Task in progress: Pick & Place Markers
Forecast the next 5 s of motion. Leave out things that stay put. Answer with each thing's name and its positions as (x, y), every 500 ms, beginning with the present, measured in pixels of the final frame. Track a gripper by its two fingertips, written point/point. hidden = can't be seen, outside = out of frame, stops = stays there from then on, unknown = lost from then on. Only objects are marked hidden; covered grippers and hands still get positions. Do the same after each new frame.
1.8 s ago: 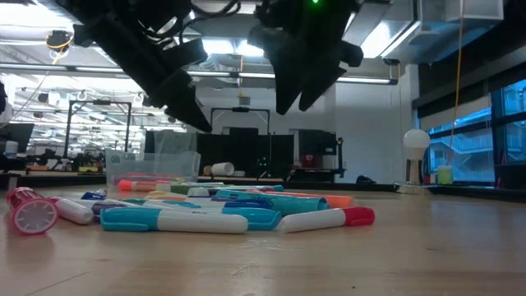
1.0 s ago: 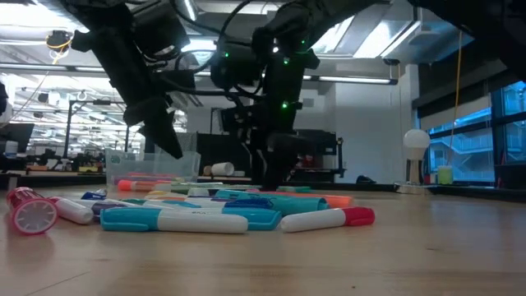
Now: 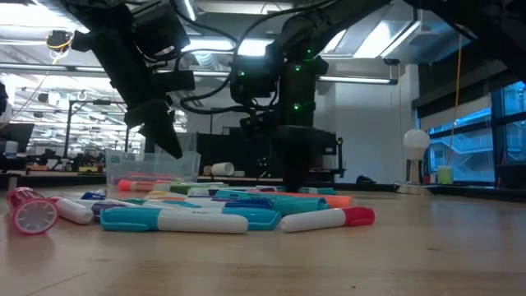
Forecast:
teal highlighter: (302, 191) (297, 184) (312, 104) (317, 81) (320, 64) (318, 66) (317, 67) (318, 65) (319, 62) hidden (472, 48)
robot's left gripper: (180, 154)/(180, 157) (179, 155)/(179, 157) (178, 155)/(179, 158) (178, 155)/(179, 158) (179, 156)/(180, 158) (180, 155)/(181, 157) (179, 155)/(181, 157) (179, 155)/(180, 157) (179, 155)/(180, 157) (179, 156)/(179, 158) (193, 148)/(194, 149)
robot's right gripper: (296, 206)/(296, 205) (292, 189)/(294, 187) (307, 109)/(309, 108) (312, 69)/(315, 70) (310, 69)/(313, 70) (306, 74)/(309, 74) (306, 73)/(309, 74) (308, 71)/(311, 72) (307, 71)/(310, 71) (336, 4)/(341, 9) (481, 41)/(482, 45)

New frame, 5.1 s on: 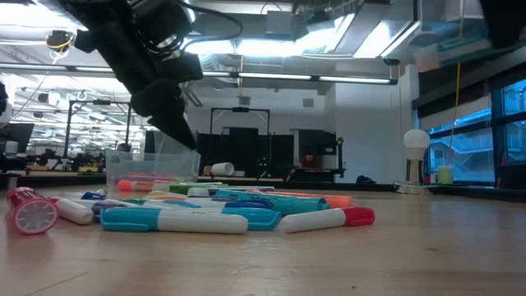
orange highlighter: (163, 183) (163, 183) (163, 183) (163, 183) (163, 183) (163, 183) (163, 183) (163, 183) (163, 183) (168, 183) (207, 141)
robot's left gripper: (195, 147)/(195, 148) (209, 134)/(209, 135) (202, 137)/(201, 137) (194, 145)/(196, 146) (206, 149)/(211, 150) (214, 148)/(214, 143) (184, 164)/(182, 166) (184, 168)/(179, 172) (181, 189)/(175, 192) (184, 191)/(183, 192) (222, 137)/(223, 136)
robot's right gripper: (510, 46)/(511, 49) outside outside outside (519, 31)/outside (405, 95)/(419, 87) (312, 86)/(322, 83) (265, 109)/(273, 111) (251, 92)/(257, 95) (252, 134)/(256, 134) (274, 147)/(275, 147)

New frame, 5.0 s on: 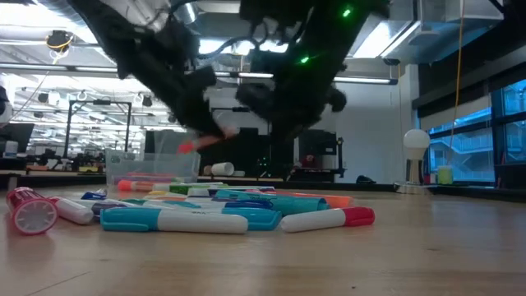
orange highlighter: (207, 141) (220, 116) (213, 106) (208, 99) (215, 103) (311, 88) hidden hidden hidden hidden hidden
robot's left gripper: (222, 137)/(223, 136) (236, 110)/(236, 108) (217, 96)/(217, 92) (220, 86)/(219, 82) (220, 88)/(218, 83) (218, 103)/(218, 98) (209, 146)/(212, 143) (212, 161)/(218, 160) (204, 173)/(210, 172) (194, 180)/(203, 179) (197, 200)/(203, 201)
robot's right gripper: (274, 147)/(275, 147) (255, 92)/(255, 93) (267, 93)/(272, 100) (208, 75)/(224, 89) (206, 78)/(211, 82) (281, 66)/(286, 67) (469, 49)/(476, 50) outside outside (421, 54)/(433, 54) (408, 60)/(421, 59)

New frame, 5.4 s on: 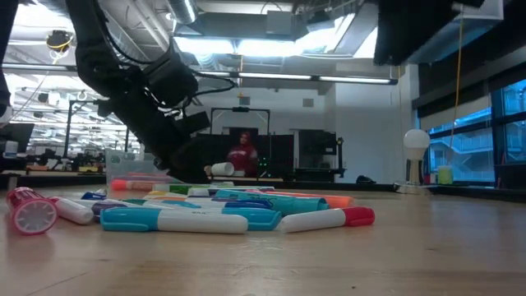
teal highlighter: (203, 186) (227, 127) (235, 92) (232, 84) (232, 80) (251, 80) (281, 83) (385, 74) (508, 59) hidden hidden
white desk lamp: (219, 170) (219, 170) (219, 170) (226, 157) (249, 151) (261, 154) (261, 158) stops
robot's left gripper: (209, 190)/(211, 190) (238, 135)/(239, 132) (254, 87)/(253, 82) (251, 81)/(250, 76) (251, 75)/(249, 69) (251, 69)/(250, 63) (249, 81)/(247, 69) (213, 145)/(212, 141) (176, 163)/(178, 163) (150, 178)/(151, 180) (147, 180)/(147, 182)
robot's right gripper: (377, 66)/(394, 64) (312, 116)/(329, 124) (254, 74)/(266, 95) (234, 74)/(245, 86) (231, 60)/(247, 80) (240, 57)/(247, 67) (241, 58)/(246, 61) (348, 68)/(352, 71) (471, 66)/(475, 68) outside outside

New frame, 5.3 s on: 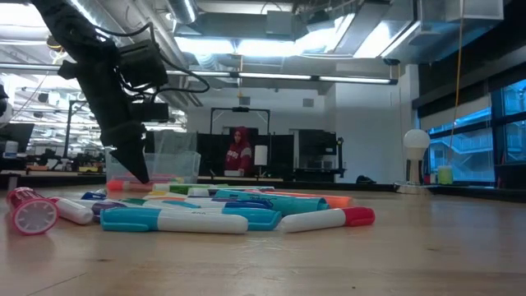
orange highlighter: (142, 186) (152, 180) (193, 131) (222, 37) (233, 30) (235, 16) (234, 17) (235, 17) (235, 18) (236, 20) (253, 28)
robot's left gripper: (146, 181)/(146, 182) (149, 197)/(149, 198) (205, 126)/(206, 121) (228, 43)/(228, 36) (237, 33)/(238, 26) (240, 19)/(241, 11) (241, 18)/(241, 9) (241, 18)/(241, 9) (241, 20)/(241, 11) (241, 19)/(241, 10) (240, 30)/(240, 16)
robot's right gripper: outside (380, 108)/(401, 104) (268, 85)/(286, 104) (253, 5)/(267, 29) (255, 8)/(262, 35) outside/(248, 25) (238, 11)/(239, 19) (237, 6)/(239, 23) (240, 7)/(241, 16) (239, 6)/(240, 15) (240, 19)/(242, 27)

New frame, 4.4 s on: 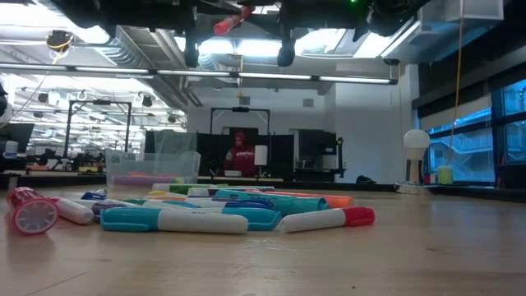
orange highlighter: (235, 20) (238, 21) (311, 56) (442, 11) hidden hidden hidden hidden hidden hidden hidden
green and white marker: (186, 188) (186, 188) (186, 188) (186, 188) (186, 188) (186, 188) (186, 188) (181, 188) (184, 169) (211, 86) (222, 57)
robot's left gripper: (241, 21)/(241, 11) (241, 23)/(241, 9) (215, 87)/(220, 72) (209, 100)/(216, 89) (200, 143)/(207, 135) (191, 174)/(195, 168) (192, 180)/(194, 178) (186, 195)/(189, 195) (186, 189)/(187, 188) (227, 75)/(229, 69) (234, 55)/(236, 48)
robot's right gripper: (239, 9)/(240, 18) (241, 10)/(243, 19) (287, 46)/(291, 50) (407, 15)/(411, 21) outside outside outside/(440, 18) (368, 12)/(381, 29) (330, 27)/(344, 44) (260, 14)/(267, 35) (247, 33)/(253, 52)

